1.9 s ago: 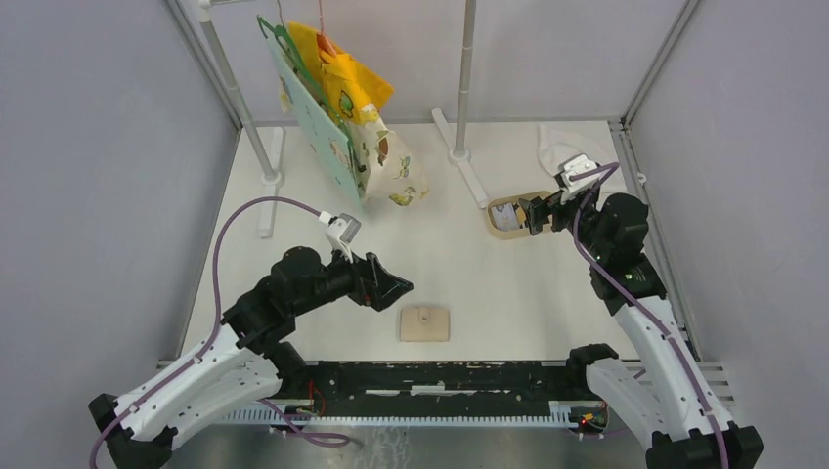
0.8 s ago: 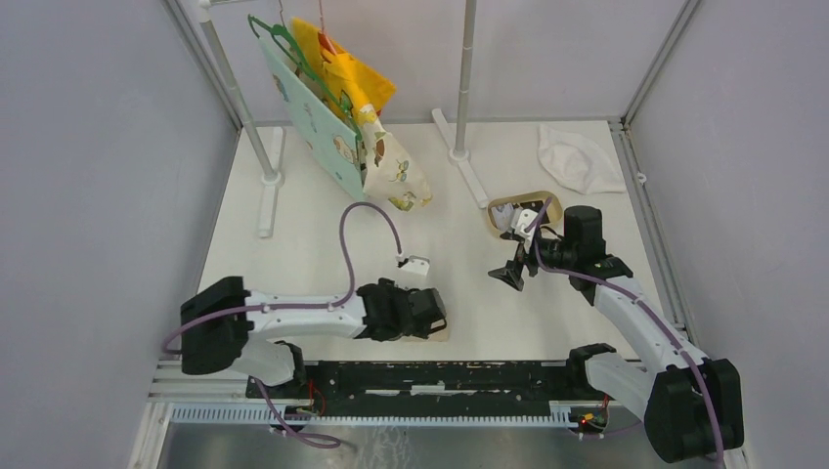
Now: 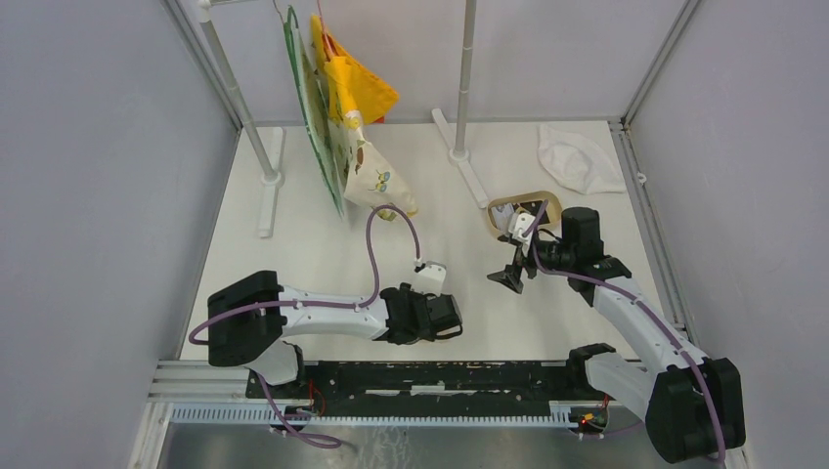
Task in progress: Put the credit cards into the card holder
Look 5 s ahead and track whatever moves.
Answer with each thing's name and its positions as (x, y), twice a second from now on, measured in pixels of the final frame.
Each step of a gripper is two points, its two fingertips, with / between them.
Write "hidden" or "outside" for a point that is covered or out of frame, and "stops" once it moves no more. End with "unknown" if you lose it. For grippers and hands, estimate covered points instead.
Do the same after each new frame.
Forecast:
tan card holder: (431, 324) (442, 325) (444, 325) (444, 324) (444, 324) (444, 324) (444, 324) (447, 318) stops
robot's left gripper: (408, 317)/(427, 323) (432, 315)/(445, 323) (435, 301)/(455, 315) (407, 312)/(418, 317) (412, 317)/(420, 321) (416, 320)/(422, 322) (418, 320)/(422, 322) (420, 319)/(424, 321) stops
robot's right gripper: (487, 275)/(496, 240) (485, 306)/(483, 267) (479, 314)/(471, 286) (457, 330)/(450, 313) (448, 325)/(442, 306) (446, 325)/(442, 306) (444, 324)/(441, 312) (444, 311)/(444, 311) (446, 309)/(445, 300) (448, 321)/(446, 302) (445, 313)/(444, 301)

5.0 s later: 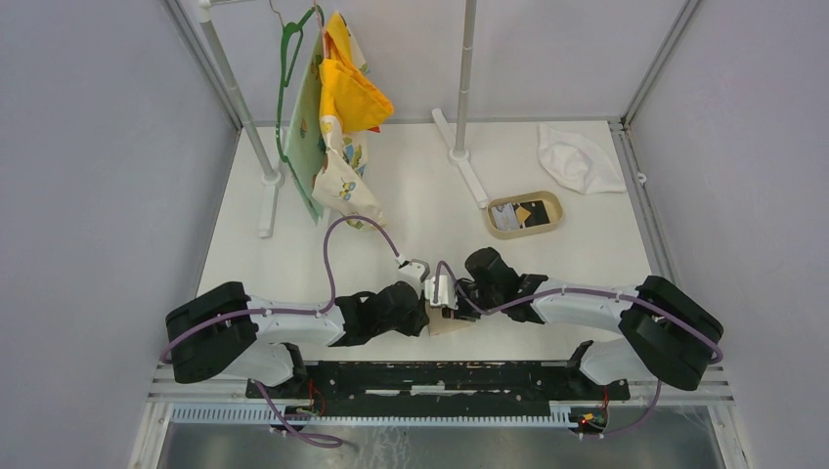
tan card holder: (451, 315) (450, 308) (450, 308) (451, 308) (452, 308) (454, 308) (455, 307) (459, 301) (460, 290) (461, 299) (464, 291)
robot's left gripper: (424, 318)/(427, 319) (425, 319)/(427, 320) (425, 320)/(428, 321) (428, 314)/(430, 315) (430, 312)/(430, 312) (432, 312)/(432, 312) (428, 306)/(428, 306) (421, 288)/(441, 293) (431, 299)/(454, 299) (427, 300)/(447, 299) (437, 293)/(445, 295)
robot's right gripper: (445, 313)/(444, 301) (449, 296)/(449, 296) (448, 307)/(448, 289) (446, 308)/(450, 292) (443, 306)/(448, 291) (442, 296)/(442, 294) (444, 290)/(444, 290) (459, 276)/(459, 276) (465, 267)/(465, 267) (469, 263)/(469, 263) (481, 257)/(481, 257)

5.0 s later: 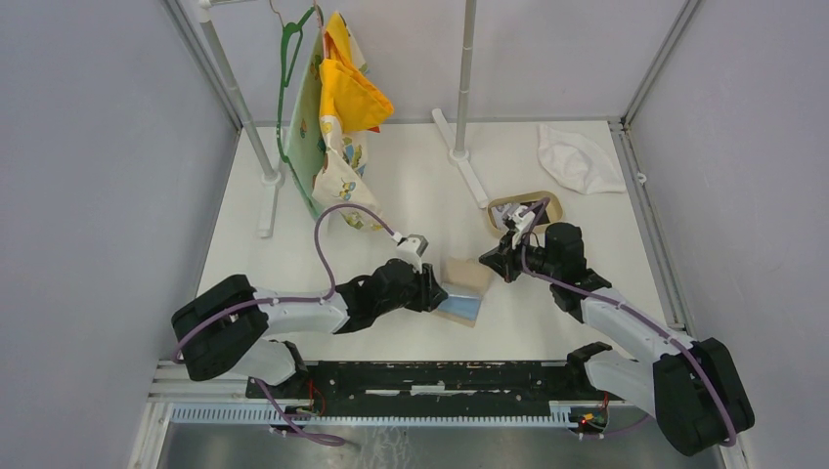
robot's right gripper: (480, 257)/(480, 257) (499, 247)/(499, 247) (518, 241)/(523, 237) (459, 295)/(456, 260) (468, 305)/(471, 269) (468, 309)/(471, 276) (467, 307)/(470, 281) (463, 308)/(465, 295) (473, 283)/(476, 269) (478, 286)/(478, 285) (468, 301)/(468, 299)

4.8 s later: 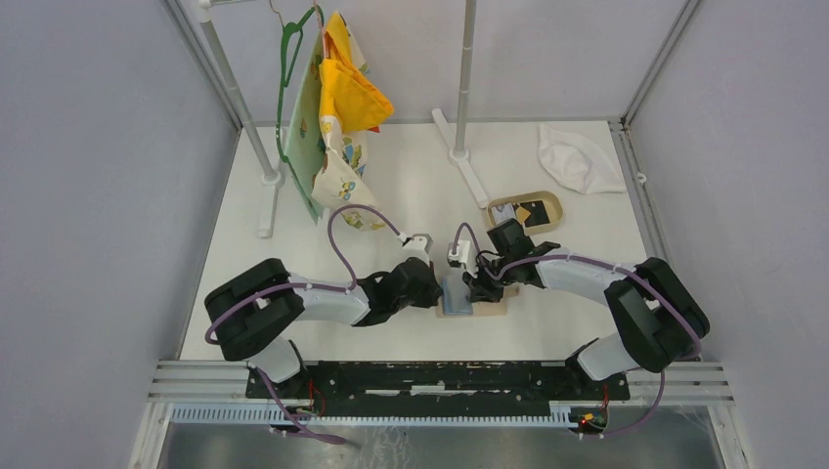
tan card holder: (471, 297) (471, 297) (470, 298) (472, 298) (475, 297) (485, 292) (496, 286) (500, 284) (491, 291) (488, 291) (491, 285)
robot's left gripper: (442, 290)/(442, 290) (442, 293)/(442, 293) (439, 300)/(445, 301) (445, 302)/(451, 303) (453, 300)/(459, 300) (463, 297)/(471, 299) (483, 289)/(491, 291) (496, 280)/(504, 281) (495, 283)/(504, 286) (496, 278)/(503, 280) (504, 268)/(511, 270)
robot's right gripper: (468, 299)/(469, 298) (469, 298)/(469, 295) (470, 297)/(471, 294) (471, 297)/(471, 294) (471, 298)/(473, 291) (476, 282)/(480, 271) (492, 268)/(496, 263) (498, 274)/(500, 272) (482, 286)/(483, 284) (486, 273)/(490, 269) (507, 256)/(513, 252)

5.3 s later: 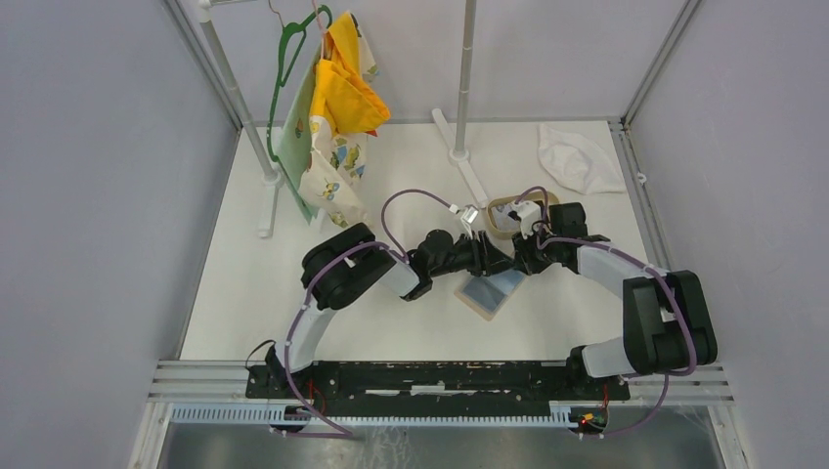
robot's left gripper: (509, 262)/(517, 263) (483, 244)/(494, 248) (429, 257)/(455, 264) (425, 276)/(446, 282) (439, 287)/(453, 290) (458, 279)/(469, 281) (465, 283)/(474, 285) (469, 283)/(472, 284) stops
robot's right gripper: (514, 265)/(518, 262) (497, 265)/(505, 241) (486, 308)/(486, 277) (485, 300)/(486, 280) (485, 291)/(486, 285) stops

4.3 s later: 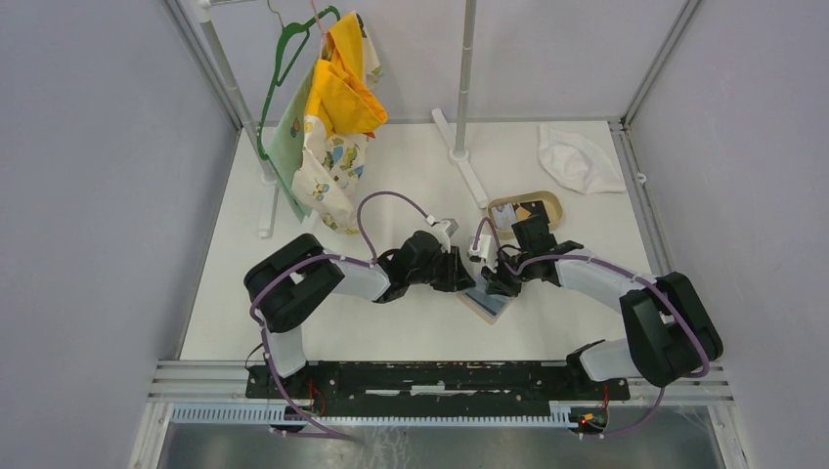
tan card holder: (492, 288) (493, 289) (493, 291) (495, 292) (499, 294) (507, 295) (508, 294) (509, 293) (510, 291) (506, 290) (499, 289)
robot's left gripper: (470, 283)/(475, 284) (471, 283)/(475, 284) (473, 281)/(476, 281) (477, 281)/(477, 281) (483, 281)/(483, 281) (491, 278)/(491, 278) (497, 272)/(497, 271) (499, 269)/(501, 266) (487, 262)/(490, 260) (445, 251)/(449, 252) (419, 253)/(426, 257)
robot's right gripper: (486, 291)/(486, 288) (487, 289)/(487, 288) (487, 289)/(487, 288) (488, 290)/(488, 289) (488, 291)/(492, 271) (483, 290)/(486, 253) (489, 289)/(492, 252) (506, 271)/(513, 240) (519, 265)/(527, 243) (513, 288)/(512, 281) (520, 299)/(517, 293)

